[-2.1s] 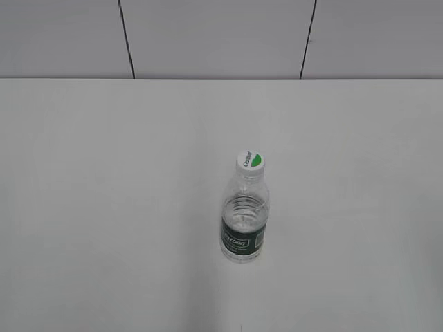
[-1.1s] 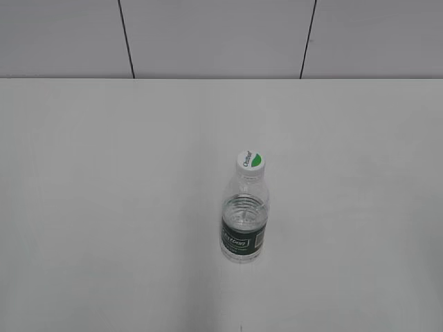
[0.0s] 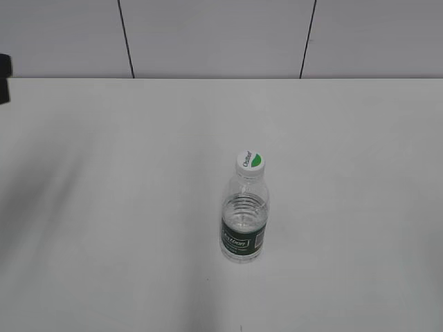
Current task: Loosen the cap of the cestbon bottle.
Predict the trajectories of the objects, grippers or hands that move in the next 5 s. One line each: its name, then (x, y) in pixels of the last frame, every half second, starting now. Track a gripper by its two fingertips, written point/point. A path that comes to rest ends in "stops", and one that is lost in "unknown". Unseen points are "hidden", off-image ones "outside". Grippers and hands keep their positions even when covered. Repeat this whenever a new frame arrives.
clear water bottle with green label: (244, 214) (244, 214) (244, 214) (244, 214) (244, 214) (244, 214) (245, 215) (247, 217) (252, 205) (251, 165) (240, 132)
white and green bottle cap: (251, 162) (251, 162) (251, 162) (251, 162) (251, 162) (251, 162) (251, 163) (253, 165) (257, 153) (256, 114) (244, 83)
robot's left gripper: outside/(1, 52) (102, 85)/(116, 90) (148, 139)/(156, 151) (165, 197)/(169, 214) (191, 194)/(195, 225) (227, 199)/(229, 230) (250, 197)/(252, 228) (266, 204)/(269, 234) (267, 206)/(269, 228) (275, 143)/(281, 162) (252, 124)/(262, 137)

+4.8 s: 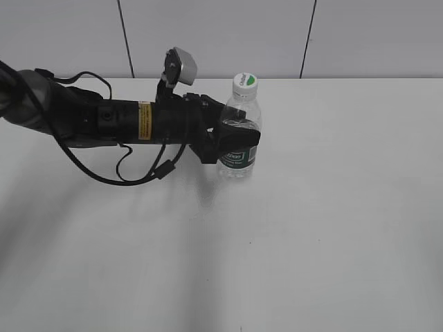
robot's left gripper: (255, 120)/(264, 135) (249, 123)/(260, 134) (249, 123)/(260, 134) (249, 123)/(260, 134) (249, 123)/(260, 134) (249, 124)/(260, 135) (250, 123)/(260, 134) (250, 125)/(260, 136) stops
robot's right gripper: outside outside outside outside outside outside outside (434, 9)/outside (295, 20)/(324, 27) (230, 42)/(259, 49) (231, 67)/(260, 74)

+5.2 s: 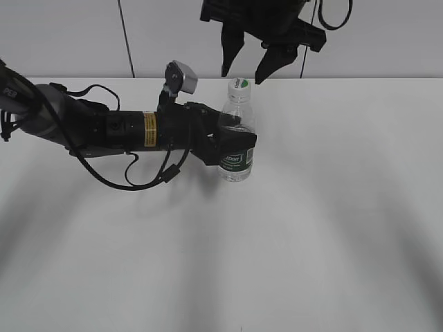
white and green bottle cap: (239, 88) (239, 88) (239, 88) (239, 88) (239, 88) (238, 87) (238, 81) (252, 63) (304, 63) (364, 103) (381, 143)
robot's right gripper: (223, 75)/(252, 81) (226, 81)/(255, 86) (221, 92)/(250, 96) (226, 92)/(247, 95) (228, 96)/(247, 92) (235, 99)/(243, 86) (239, 99)/(240, 84) (242, 79)/(244, 63) (300, 52)/(315, 45) (357, 112)/(373, 111) (367, 150)/(383, 151)

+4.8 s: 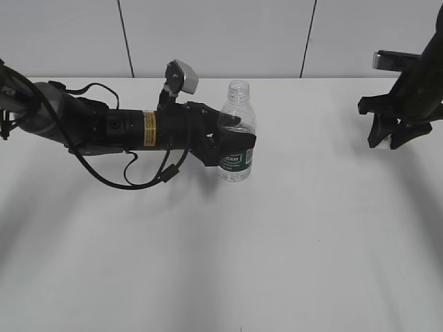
white and green bottle cap: (382, 141) (380, 147) (377, 156) (375, 160) stops
robot's left gripper: (250, 129)/(259, 141) (249, 128)/(259, 141) (249, 128)/(259, 141) (249, 128)/(258, 141) (248, 127)/(259, 142) (249, 110)/(262, 126) (248, 32)/(265, 45) outside (42, 68)/(77, 72) outside/(13, 94) outside
robot's right gripper: (370, 147)/(386, 147) (370, 153)/(386, 153) (370, 166)/(386, 165) (362, 164)/(393, 165) (365, 136)/(395, 137) (369, 135)/(400, 137) (381, 109)/(413, 111) (395, 76)/(430, 79) (409, 58)/outside outside outside

